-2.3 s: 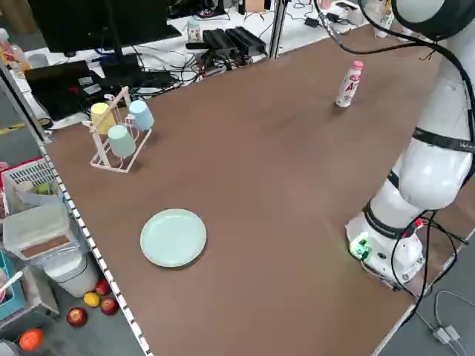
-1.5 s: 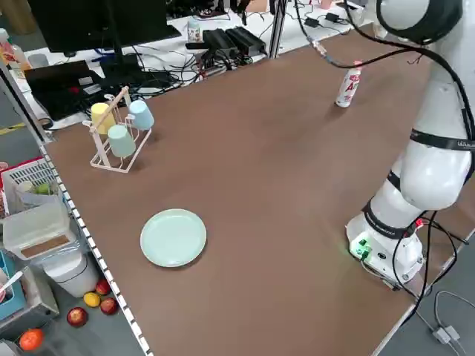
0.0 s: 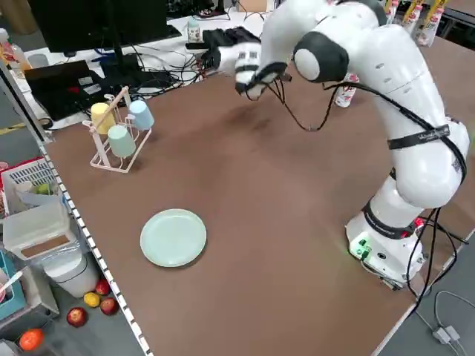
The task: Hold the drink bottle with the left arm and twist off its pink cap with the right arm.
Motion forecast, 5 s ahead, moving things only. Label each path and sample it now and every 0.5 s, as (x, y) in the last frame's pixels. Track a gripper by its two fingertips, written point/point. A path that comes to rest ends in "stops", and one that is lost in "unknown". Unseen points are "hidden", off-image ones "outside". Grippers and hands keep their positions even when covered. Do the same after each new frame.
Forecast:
left gripper: (199, 62)/(211, 70) (287, 70)/(304, 81) (317, 74)/(334, 87) (328, 76)/(345, 90) (332, 76)/(350, 91) (336, 77)/(355, 92) (339, 78)/(357, 92) (341, 79)/(359, 93) (342, 80)/(356, 91) stops
right gripper: outside outside outside (364, 38)/(384, 47) (359, 45)/(378, 54) (354, 51)/(373, 62) (351, 56)/(370, 66) (349, 59)/(367, 70) (348, 59)/(367, 70) stops

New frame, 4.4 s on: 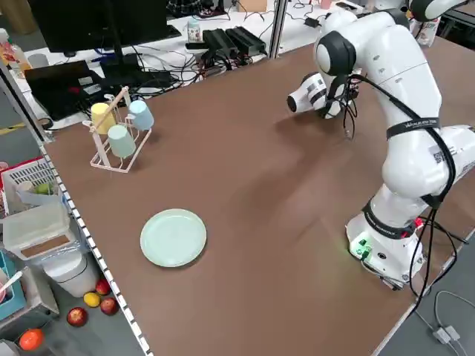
right gripper: (348, 59)/(367, 70) (349, 60)/(364, 69) (351, 61)/(361, 68) (351, 62)/(361, 67) (351, 63)/(360, 66) (352, 65)/(360, 64) (352, 67)/(360, 62) (352, 68)/(357, 61) stops

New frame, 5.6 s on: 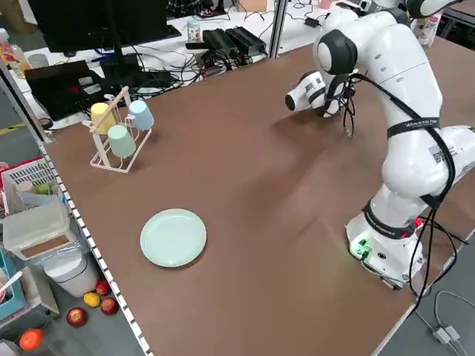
left gripper: (340, 81)/(352, 89) (340, 81)/(352, 89) (339, 80)/(352, 89) (337, 79)/(353, 90) (330, 76)/(350, 91) (312, 73)/(333, 88) (294, 70)/(315, 84) (272, 67)/(294, 79) (245, 63)/(270, 71) (217, 59)/(245, 62) (228, 37)/(257, 36)
right gripper: (355, 63)/(357, 55) (355, 61)/(357, 52) (356, 53)/(358, 46) (356, 48)/(359, 41) outside outside outside outside outside outside outside

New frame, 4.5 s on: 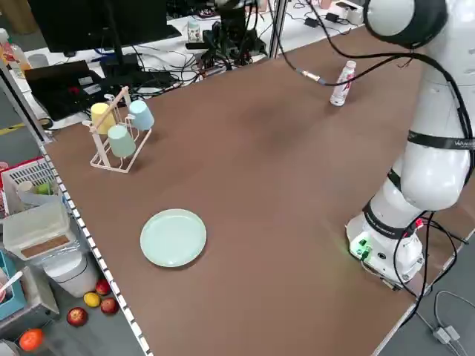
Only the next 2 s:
left gripper: (217, 59)/(245, 62) (228, 37)/(257, 36) (236, 21)/(265, 19) (239, 16)/(267, 13) (242, 12)/(269, 7)

